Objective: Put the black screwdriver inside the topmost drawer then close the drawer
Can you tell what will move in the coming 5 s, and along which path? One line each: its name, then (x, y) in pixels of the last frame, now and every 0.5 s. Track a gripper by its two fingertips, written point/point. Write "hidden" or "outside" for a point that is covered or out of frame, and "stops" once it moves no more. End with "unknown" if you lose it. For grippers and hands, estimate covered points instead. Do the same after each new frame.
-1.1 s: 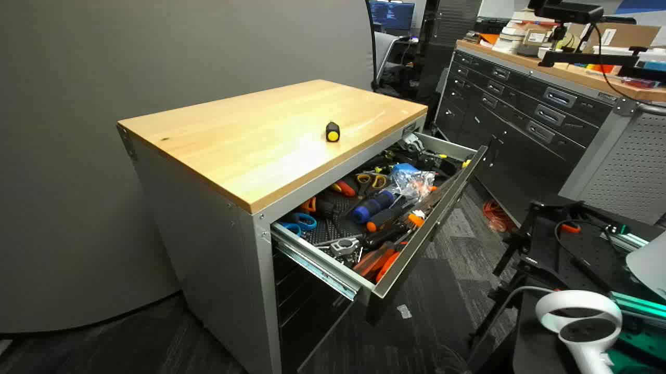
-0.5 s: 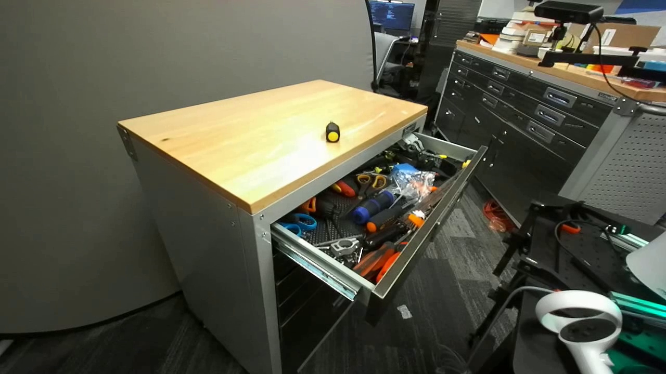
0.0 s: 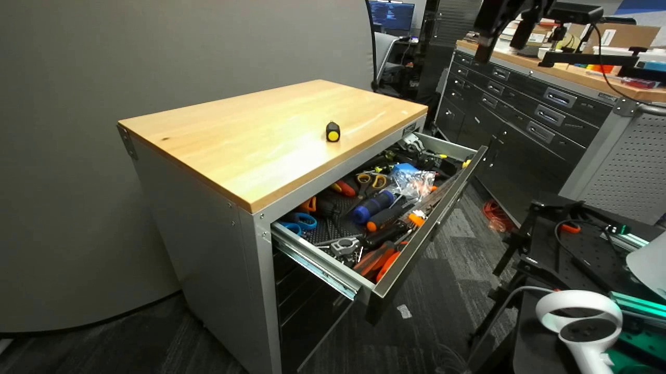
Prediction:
black screwdriver with yellow cap: (332, 131) (332, 131) (332, 131) (331, 131) (337, 132) (349, 133) (365, 139) (388, 170) (370, 169) stops
gripper: (513, 47)/(481, 60) (419, 123)/(379, 127) (359, 126)/(320, 125) (335, 125)/(297, 126) (349, 130)/(315, 134) (342, 137)/(327, 138) (379, 136)/(366, 141) (441, 145)/(422, 158) (505, 155)/(494, 177) (489, 177)/(483, 185) (469, 203)/(468, 203)

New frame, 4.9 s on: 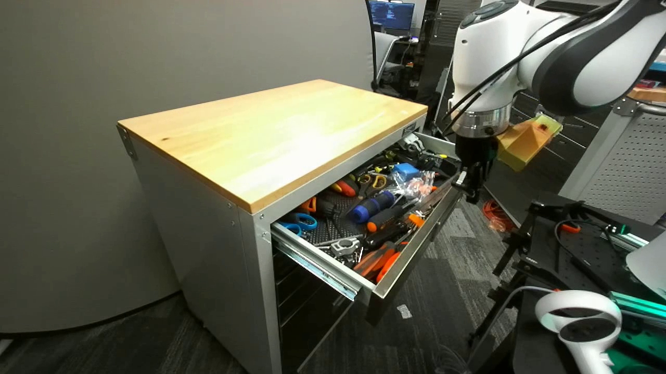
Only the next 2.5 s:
black metal tool drawer: (373, 210) (360, 205) (333, 192) (311, 182) (304, 178) (302, 178)
gripper: (471, 201)/(471, 201) (449, 198)/(449, 198) (411, 182)/(411, 182) (381, 177)/(380, 177) (358, 177)/(358, 177) (373, 179)/(362, 188)

